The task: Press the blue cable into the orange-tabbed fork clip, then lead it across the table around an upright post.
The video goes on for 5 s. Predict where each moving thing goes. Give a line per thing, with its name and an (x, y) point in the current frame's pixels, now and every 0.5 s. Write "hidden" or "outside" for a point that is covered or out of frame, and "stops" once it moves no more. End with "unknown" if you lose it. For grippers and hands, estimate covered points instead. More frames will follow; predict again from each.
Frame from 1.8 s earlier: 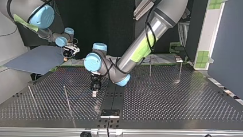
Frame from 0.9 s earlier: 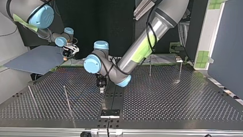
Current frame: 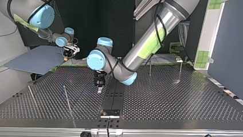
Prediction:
robot's left gripper: (99, 89) (94, 84) (82, 83) (73, 84) (74, 86) (73, 88) (74, 88) (90, 95) (99, 102) (104, 103) (113, 101)

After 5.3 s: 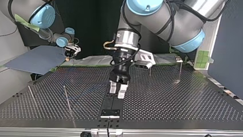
robot's left gripper: (117, 95) (125, 86) (128, 77) (130, 68) (133, 57) (136, 46) (138, 37) stops

